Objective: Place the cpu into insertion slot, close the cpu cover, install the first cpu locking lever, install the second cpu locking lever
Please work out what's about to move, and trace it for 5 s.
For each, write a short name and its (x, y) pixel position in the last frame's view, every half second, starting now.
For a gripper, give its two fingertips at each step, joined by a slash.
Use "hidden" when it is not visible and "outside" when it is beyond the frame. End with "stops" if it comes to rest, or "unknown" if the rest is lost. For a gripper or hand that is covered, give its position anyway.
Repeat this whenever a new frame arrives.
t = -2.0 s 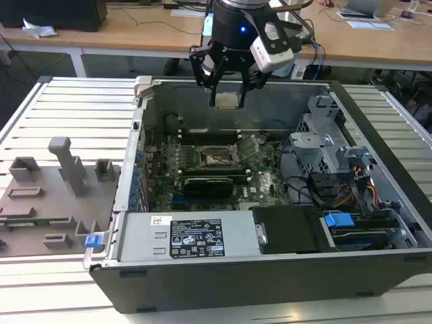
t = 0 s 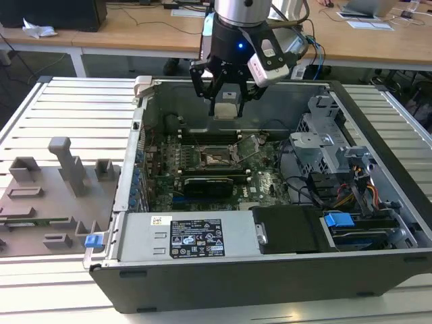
silver square CPU: (225, 111) (225, 113) (225, 115) (225, 117) (225, 119) (224, 119) (224, 121) (224, 122) (224, 124) (224, 126) (223, 128)
gripper: (237, 115)/(214, 114) (237, 117)/(214, 116) (236, 118)/(214, 118) (236, 120)/(213, 119) (236, 122)/(213, 121) (236, 123)/(213, 122) (236, 124)/(213, 124) (235, 126)/(213, 125) (235, 127)/(213, 126) (235, 129)/(213, 128) (235, 131)/(213, 130)

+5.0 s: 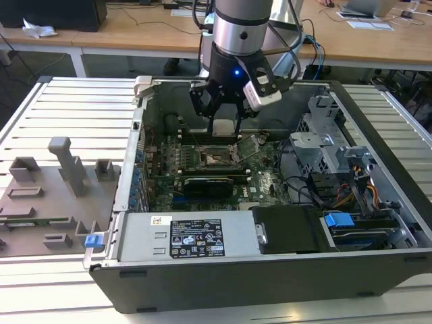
silver square CPU: (223, 128) (223, 130) (223, 131) (223, 134) (223, 136) stops
gripper: (235, 131)/(213, 130) (234, 132)/(212, 132) (234, 134)/(212, 133) (234, 136)/(212, 136) (233, 139)/(212, 138) stops

